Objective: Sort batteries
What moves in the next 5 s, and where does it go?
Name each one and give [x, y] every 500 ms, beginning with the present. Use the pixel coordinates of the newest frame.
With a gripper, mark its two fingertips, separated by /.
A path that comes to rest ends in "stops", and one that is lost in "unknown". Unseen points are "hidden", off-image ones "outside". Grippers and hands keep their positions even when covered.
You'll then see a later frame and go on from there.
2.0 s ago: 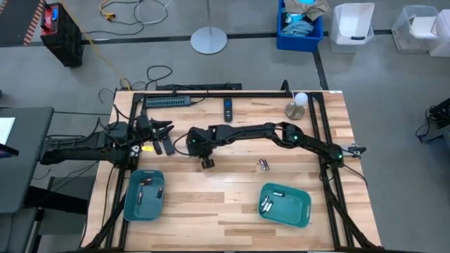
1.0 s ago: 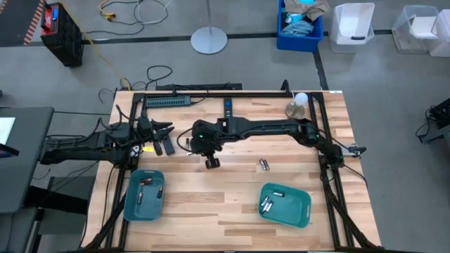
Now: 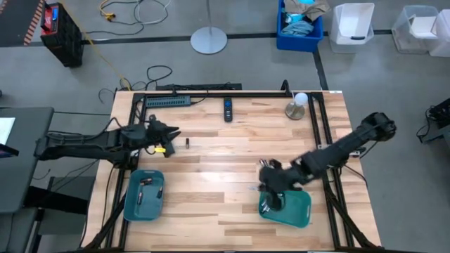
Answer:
silver battery: [255, 188] [281, 196] hidden [296, 206] [295, 208] stops
robot's left gripper: [179, 128]/[181, 131] [189, 132]/[191, 135] [196, 135]/[198, 138] [191, 133]/[194, 137] [187, 135]/[191, 140] [194, 136]/[198, 141] [186, 137]/[190, 142] [185, 139]/[190, 144] [187, 139]/[192, 143] [182, 138]/[189, 142] [184, 142]/[191, 145]
robot's right gripper: [258, 191]/[259, 189] [285, 202]/[286, 200] [278, 205]/[282, 196] [260, 178]/[264, 169] [248, 150]/[253, 142] [246, 145]/[251, 137] [249, 144]/[254, 136] stops

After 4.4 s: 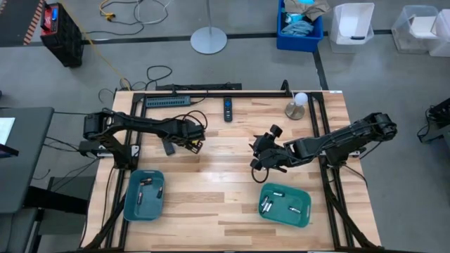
robot's left gripper: [182, 138]/[189, 142] [184, 140]/[191, 143] [186, 142]/[192, 146] [191, 146]/[192, 147] [197, 145]/[198, 146] [206, 145]/[207, 147] [181, 169]/[181, 171] [151, 182]/[151, 184] [140, 186]/[141, 188] [153, 174]/[156, 183] [203, 154]/[204, 163]

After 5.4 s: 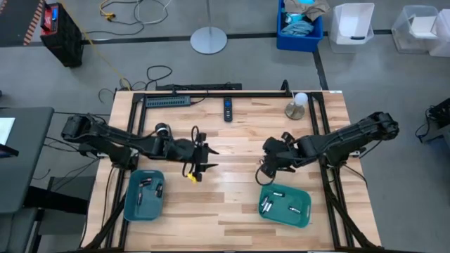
robot's left gripper: [219, 155]/[218, 165] [219, 152]/[217, 161] [219, 153]/[217, 162] [219, 153]/[217, 162] [219, 153]/[217, 162] [219, 153]/[217, 162] [219, 150]/[218, 159] [219, 150]/[218, 159] [219, 150]/[218, 159] [219, 140]/[219, 149] [197, 128]/[199, 137]
robot's right gripper: [262, 157]/[267, 150] [265, 160]/[270, 153] [264, 162]/[269, 156] [263, 166]/[268, 160] [265, 166]/[270, 161] [269, 167]/[273, 160] [270, 166]/[271, 163] [269, 164]/[270, 163] [268, 158]/[268, 157] [247, 143]/[247, 142] [218, 150]/[218, 149]

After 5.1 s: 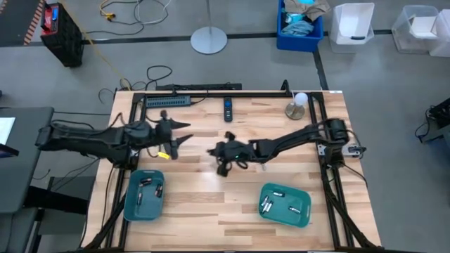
black and copper battery: [210, 152] [169, 169] [158, 176] [149, 182] [146, 186] [145, 191] stops
robot's left gripper: [192, 125]/[194, 134] [172, 124]/[174, 133] [170, 124]/[172, 134] [170, 125]/[172, 134] [170, 126]/[172, 135] [171, 128]/[173, 137] [176, 130]/[178, 139] [196, 140]/[197, 150] [236, 154]/[234, 163] [257, 163]/[252, 171] [267, 165]/[262, 173]
robot's right gripper: [211, 153]/[211, 152] [171, 172]/[171, 170] [154, 184]/[154, 183] [154, 181]/[154, 175] [156, 178]/[156, 168] [163, 163]/[163, 161] [169, 162]/[169, 162] [215, 141]/[215, 140] [255, 126]/[255, 126] [261, 129]/[261, 128] [264, 132]/[264, 131]

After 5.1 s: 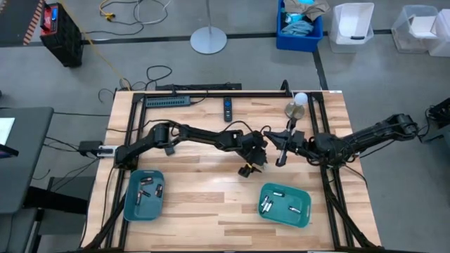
silver battery: [262, 164] [263, 164] [263, 164] [263, 162] [270, 177] [271, 196] [275, 209] [280, 213] stops
robot's left gripper: [267, 165]/[261, 173] [262, 162]/[259, 170] [259, 165]/[258, 166] [262, 158]/[261, 160] [271, 181]/[270, 183] [272, 193]/[269, 196] [274, 185]/[271, 190] [232, 150]/[232, 150] [187, 137]/[187, 137] [183, 139]/[183, 139] [182, 140]/[182, 140]
robot's right gripper: [264, 132]/[264, 132] [264, 133]/[264, 132] [264, 133]/[264, 132] [265, 135]/[265, 135] [284, 137]/[284, 137] [284, 137]/[284, 137] [283, 138]/[283, 138] [266, 141]/[266, 141] [270, 139]/[270, 139] [281, 140]/[281, 140] [283, 142]/[283, 142]

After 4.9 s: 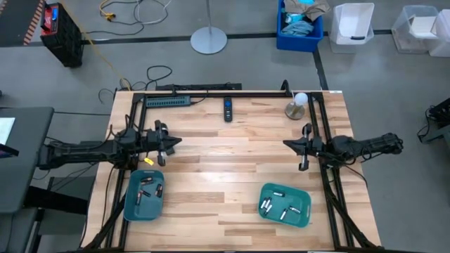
robot's right gripper: [284, 142]/[284, 142] [283, 143]/[283, 143] [283, 143]/[283, 143] [286, 130]/[286, 130] stops

